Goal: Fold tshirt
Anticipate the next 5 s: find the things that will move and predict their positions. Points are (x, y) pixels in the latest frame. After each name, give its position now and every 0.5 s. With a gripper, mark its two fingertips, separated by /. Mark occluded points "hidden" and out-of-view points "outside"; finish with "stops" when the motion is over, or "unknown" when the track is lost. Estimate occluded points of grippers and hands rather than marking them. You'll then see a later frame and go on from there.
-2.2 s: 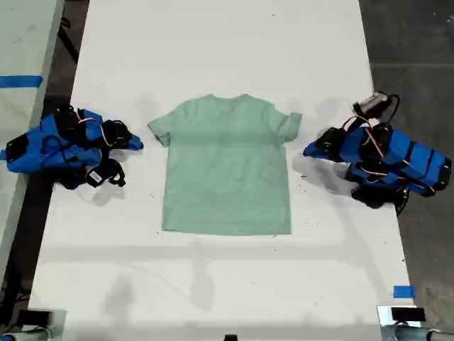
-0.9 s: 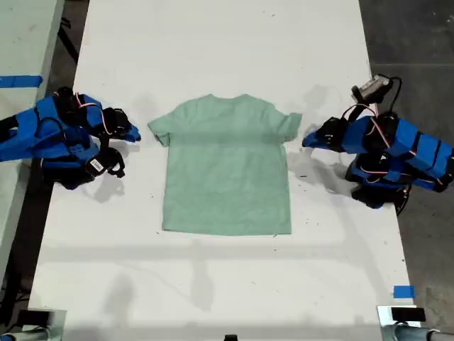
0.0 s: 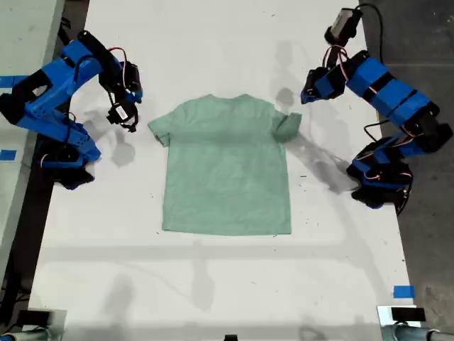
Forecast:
left gripper: (140, 100)/(138, 102) (143, 104)/(134, 104) (149, 112)/(133, 111) (149, 112)/(133, 111) (149, 112)/(133, 111) (150, 113)/(134, 111) (152, 114)/(136, 112) (155, 115)/(138, 113) (164, 116)/(145, 116) (177, 117)/(155, 119) (176, 113)/(161, 115)
right gripper: (302, 100)/(304, 103) (281, 99)/(302, 100) (282, 115)/(302, 114) (286, 124)/(296, 123) (287, 115)/(290, 115) (271, 112)/(277, 112) (248, 119)/(259, 119) (225, 125)/(242, 125) (221, 121)/(240, 121) (229, 111)/(248, 112) (242, 110)/(261, 112)

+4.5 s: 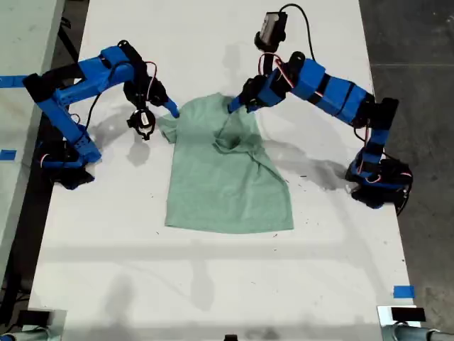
mint green t-shirt: (223, 168) (220, 166) (216, 164) (212, 162) (215, 164) (216, 166) stops
left gripper: (177, 117)/(155, 119) (176, 113)/(161, 115) (175, 109)/(166, 111) (174, 105)/(171, 107) (206, 120)/(188, 119) (217, 131)/(189, 127) (194, 143)/(165, 136) (181, 176)/(151, 169) (180, 185)/(151, 179) (181, 189)/(153, 183) (181, 190)/(153, 184)
right gripper: (229, 111)/(248, 112) (242, 110)/(261, 112) (256, 109)/(274, 112) (269, 109)/(287, 112) (275, 113)/(294, 116) (279, 120)/(299, 122) (280, 136)/(301, 137) (275, 176)/(297, 174) (269, 190)/(290, 187) (261, 197)/(282, 194) (274, 196)/(279, 195)

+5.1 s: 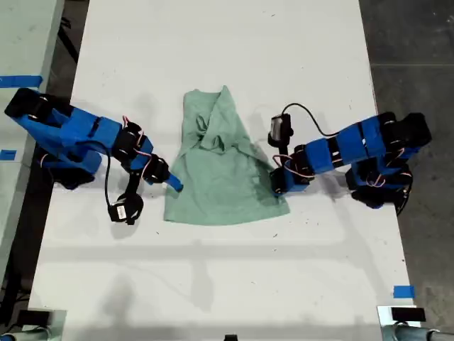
mint green t-shirt: (220, 166) (216, 165) (214, 164) (212, 163) (212, 163) (211, 162) (207, 162) stops
left gripper: (181, 190)/(153, 184) (182, 190)/(154, 184) (182, 190)/(155, 184) (182, 190)/(157, 185) (182, 190)/(165, 188) (175, 190)/(172, 190) (181, 188)/(178, 188) (189, 189)/(187, 189) (194, 191)/(185, 189) (192, 191)/(175, 187) (185, 191)/(162, 186)
right gripper: (275, 195)/(278, 195) (258, 195)/(261, 195) (235, 197)/(249, 194) (219, 196)/(241, 192) (233, 189)/(252, 186) (245, 183)/(262, 181) (247, 183)/(263, 182) (249, 184)/(265, 183) (251, 185)/(268, 184) (247, 189)/(265, 189) (235, 200)/(255, 199)

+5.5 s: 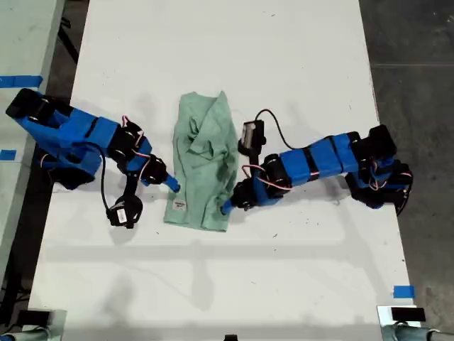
mint green t-shirt: (204, 162) (204, 162) (203, 162) (201, 162) (201, 166) (205, 162) (206, 139) (205, 133) stops
left gripper: (178, 190)/(148, 185) (182, 197)/(158, 194) (181, 201)/(164, 199) (177, 202)/(168, 201) (180, 204)/(176, 204) (189, 190)/(186, 189) (186, 145)/(183, 144) (188, 112)/(170, 113) (185, 88)/(154, 94) (143, 120)/(139, 122) (143, 141)/(140, 144)
right gripper: (222, 212)/(245, 210) (218, 213)/(240, 210) (218, 214)/(235, 211) (221, 214)/(230, 212) (224, 214)/(228, 213) (224, 196)/(228, 195) (223, 144)/(227, 144) (229, 102)/(243, 108) (245, 71)/(266, 82) (293, 112)/(301, 117) (304, 149)/(307, 152)

